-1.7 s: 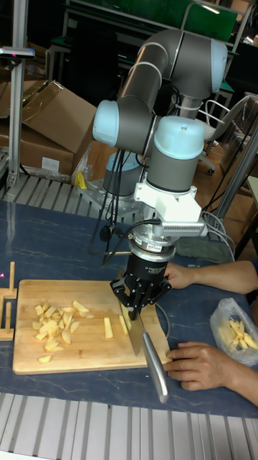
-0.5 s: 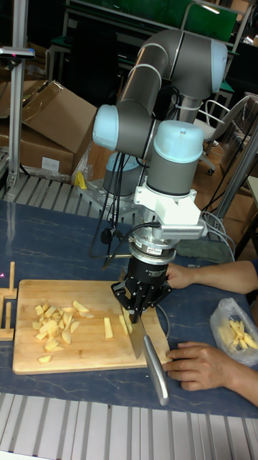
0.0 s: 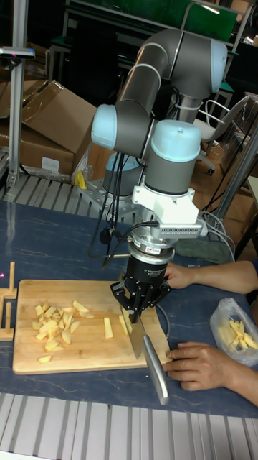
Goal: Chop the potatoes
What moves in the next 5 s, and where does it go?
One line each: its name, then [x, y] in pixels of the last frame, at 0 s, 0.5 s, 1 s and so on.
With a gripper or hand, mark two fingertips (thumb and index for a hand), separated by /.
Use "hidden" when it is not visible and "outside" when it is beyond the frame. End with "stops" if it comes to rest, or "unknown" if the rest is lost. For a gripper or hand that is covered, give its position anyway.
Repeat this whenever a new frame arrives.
steel cleaver: [142, 339] [142, 339] [141, 339] [141, 337] [140, 335] [139, 333] [137, 331] [136, 330] [139, 328] [142, 327] [145, 325]
thick potato strip: [127, 321] [127, 321] [127, 321] [127, 321] [125, 319] [124, 317] [123, 314] [121, 312] [123, 309] [127, 306] [129, 303]
potato strip: [123, 325] [123, 325] [123, 325] [123, 325] [122, 324] [122, 323] [121, 322] [121, 322] [124, 320] [128, 317] [130, 314]
black gripper: [133, 323]/[136, 322] [133, 323]/[135, 322] [132, 323]/[135, 322] [131, 322]/[134, 321] [130, 320]/[133, 319] [129, 318]/[132, 317] [128, 317]/[131, 316] [126, 316]/[129, 315] [129, 314]/[132, 313] [133, 312]/[136, 311] [136, 310]/[138, 309]

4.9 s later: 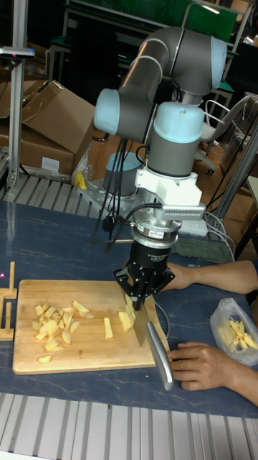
steel cleaver: [146, 325] [142, 322] [139, 319] [136, 315] [135, 316] [135, 318] [134, 319] [134, 319] [134, 318] stops
potato wedge: [127, 321] [126, 321] [126, 321] [126, 321] [126, 321] [126, 321] [126, 322] [125, 322] [122, 321] [119, 320] [117, 319]
thick potato strip: [129, 304] [126, 302] [123, 299] [120, 297] [119, 298] [119, 299] [118, 301] [118, 300] [117, 299] [117, 297] [116, 297]
potato strip: [131, 315] [128, 312] [125, 310] [122, 307] [121, 308] [121, 310] [120, 310] [120, 310] [120, 308] [119, 306] [119, 306]
thin potato strip: [123, 322] [123, 322] [123, 322] [123, 322] [122, 322] [122, 322] [110, 319] [97, 316] stops
potato strip: [125, 322] [125, 322] [125, 322] [125, 322] [125, 322] [125, 322] [124, 322] [122, 322] [119, 321] [116, 320] [115, 320]
black gripper: [136, 310]/[139, 309] [133, 308]/[136, 307] [130, 305]/[133, 304] [127, 303]/[130, 302] [126, 304]/[129, 303] [126, 306]/[128, 305] [125, 307]/[128, 306] [125, 307]/[127, 307] [124, 306]/[127, 305] [124, 304]/[127, 303] [124, 304]/[126, 303]

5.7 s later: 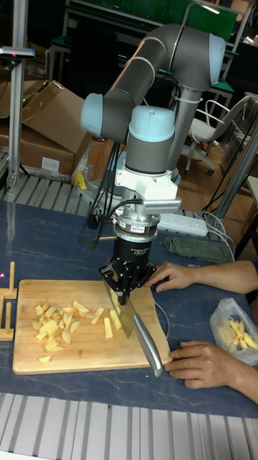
steel cleaver: [131, 317] [131, 317] [130, 318] [129, 318] [126, 317] [132, 319] [137, 321] [142, 319] [146, 316] [150, 313] [152, 313]
thick potato strip: [114, 297] [113, 299] [113, 300] [111, 300] [109, 298] [114, 298] [119, 298] [124, 296] [128, 293] [133, 290] [134, 290]
potato strip: [117, 306] [116, 307] [116, 309] [114, 309] [112, 307] [117, 307] [122, 308] [126, 305] [131, 302] [135, 299] [137, 300]
potato strip: [115, 320] [115, 320] [115, 320] [114, 319] [112, 317] [117, 318] [122, 318] [126, 316] [130, 313] [134, 310] [136, 311]
black gripper: [121, 304]/[124, 304] [121, 305]/[123, 305] [120, 307]/[123, 306] [118, 307]/[121, 306] [116, 305]/[119, 304] [122, 306]/[124, 305] [127, 307]/[130, 306] [132, 305]/[134, 304] [136, 302]/[139, 301] [140, 299]/[143, 298] [142, 299]/[145, 298]
hand on the right: [181, 345]/[170, 355] [181, 345]/[170, 355] [181, 345]/[170, 355] [181, 345]/[170, 355] [181, 345]/[170, 355] [181, 345]/[170, 355] [181, 345]/[170, 355] [182, 344]/[171, 354] [184, 344]/[173, 352] [185, 344]/[175, 351] [178, 336]/[167, 340]

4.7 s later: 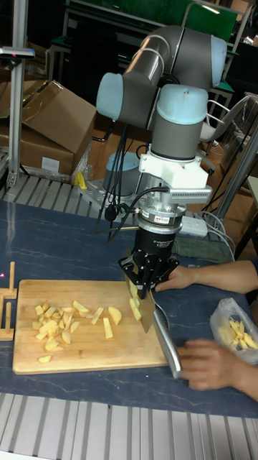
steel cleaver: [151, 313] [153, 314] [154, 315] [156, 315] [157, 314] [156, 314] [155, 315] stops
thick potato strip: [133, 289] [135, 290] [136, 291] [137, 291] [138, 290] [136, 289] [133, 288] [112, 303] [90, 317] [85, 321] [84, 322]
potato strip: [136, 299] [137, 301] [139, 303] [135, 302] [110, 286] [105, 291] [100, 295] stops
potato strip: [135, 309] [137, 312] [140, 314] [141, 316] hidden hidden [101, 305] [101, 305] [101, 305] [99, 306] [97, 306]
black gripper: [141, 299]/[144, 298] [143, 299]/[146, 299] [145, 300]/[147, 299] [146, 300]/[149, 300] [147, 299]/[150, 298] [146, 300]/[149, 299] [144, 300]/[147, 300] stops
hand on the right: [185, 344]/[176, 351] [172, 331]/[161, 334] [159, 319]/[147, 316] [144, 303]/[130, 298] [123, 273]/[101, 277] [133, 285]/[115, 281] [143, 297]/[130, 286] [141, 304]/[126, 298] [139, 311]/[123, 310] [133, 311]/[117, 313] [125, 310]/[112, 314]

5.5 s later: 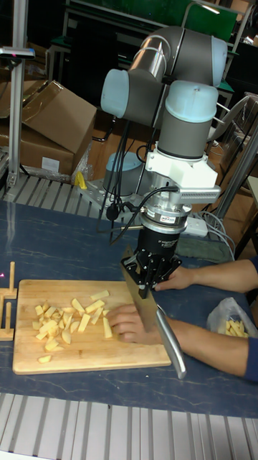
steel cleaver: [153, 313] [152, 313] [151, 314] [149, 315] [145, 316] [142, 318] [141, 318] stops
potato wedge: [110, 316] [118, 319] [126, 323] [129, 325] stops
black gripper: [143, 298]/[146, 297] [142, 299]/[145, 298] [141, 299]/[144, 298] [139, 300]/[142, 300] [136, 302]/[139, 302] [133, 304]/[136, 304] [132, 304]/[135, 304] stops
hand on the left: [155, 289]/[145, 285] [155, 289]/[145, 285] [155, 289]/[145, 285] [154, 288]/[146, 282] [153, 286]/[147, 278] [153, 284]/[147, 274] [152, 286]/[147, 275] [152, 290]/[146, 278] stops
hand on the right: [118, 309]/[107, 315] [140, 326]/[128, 337] [162, 343]/[149, 359] [171, 349]/[157, 368] [170, 348]/[157, 368] stops

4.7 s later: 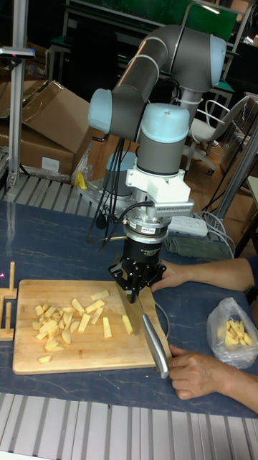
steel cleaver: [140, 316] [139, 317] [138, 318] [138, 318] [137, 319] [135, 316] [134, 313] [137, 316] [140, 318] stops
black gripper: [131, 303]/[134, 302] [130, 304]/[133, 303] [129, 305]/[132, 304] [129, 306]/[132, 305] [128, 307]/[131, 306] [126, 305]/[128, 304] [124, 302]/[127, 301] [127, 304]/[130, 303] [130, 306]/[133, 305] stops

